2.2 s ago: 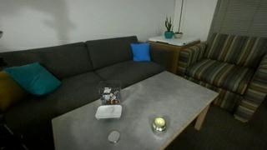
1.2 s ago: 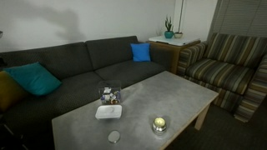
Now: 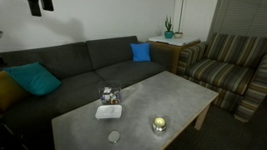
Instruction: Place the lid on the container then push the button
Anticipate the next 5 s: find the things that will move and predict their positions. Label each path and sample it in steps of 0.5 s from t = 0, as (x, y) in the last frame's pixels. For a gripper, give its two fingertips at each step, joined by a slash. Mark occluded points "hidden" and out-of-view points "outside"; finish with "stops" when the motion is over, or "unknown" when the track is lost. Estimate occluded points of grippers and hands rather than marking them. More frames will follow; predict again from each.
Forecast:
gripper: (51, 9)/(40, 15) (74, 27)/(58, 31) (80, 41)/(65, 43) (83, 41)/(68, 43) (99, 58)/(83, 59) (101, 70)/(85, 70) (103, 67)/(87, 68) (112, 76)/(97, 77) (111, 88)/(97, 89) (106, 100)/(92, 101) (106, 106)/(92, 106)

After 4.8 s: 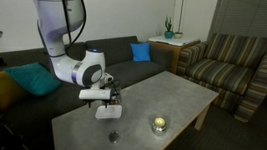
white rectangular lid with button: (109, 112) (109, 112) (109, 112) (110, 112) (109, 113) (109, 113) (108, 113) (109, 113) (109, 113) (110, 113) (111, 107)
gripper: (106, 106)/(91, 106) (108, 106)/(93, 106) (113, 114)/(99, 114) (117, 109)/(104, 109) (115, 109)/(101, 109) (114, 112)/(101, 111) (114, 111)/(103, 111) (113, 111)/(105, 111) (114, 113)/(106, 112) (113, 112)/(106, 111) (116, 105)/(107, 106)

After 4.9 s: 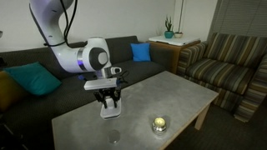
white rectangular lid with button: (111, 108) (112, 104) (116, 100) (123, 94) (129, 78) (122, 78) (116, 78) (111, 79) (110, 80) (110, 81) (109, 82)
gripper: (116, 106)/(107, 107) (119, 97)/(111, 100) (118, 98)/(110, 101) (128, 90)/(121, 95) (131, 74)/(127, 80) (120, 70)/(118, 75) (116, 71)/(115, 76) (113, 75)/(113, 80) (113, 76)/(113, 81) stops

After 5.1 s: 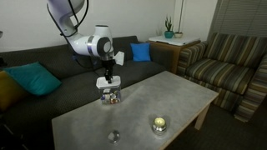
white rectangular lid with button: (108, 83) (109, 85) (112, 87) (114, 87) stops
clear plastic candy container: (110, 93) (110, 94) (112, 96) (115, 97) stops
gripper: (112, 78)/(111, 83) (111, 80)/(110, 85) (116, 83)/(114, 87) (117, 83)/(116, 88) (118, 77)/(115, 84) (118, 78)/(117, 81) (116, 84)/(116, 84) stops

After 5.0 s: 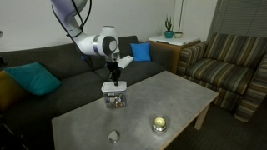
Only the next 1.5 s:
gripper: (117, 85)/(117, 85) (118, 82)/(118, 82) (118, 80)/(117, 82) (120, 77)/(116, 83)

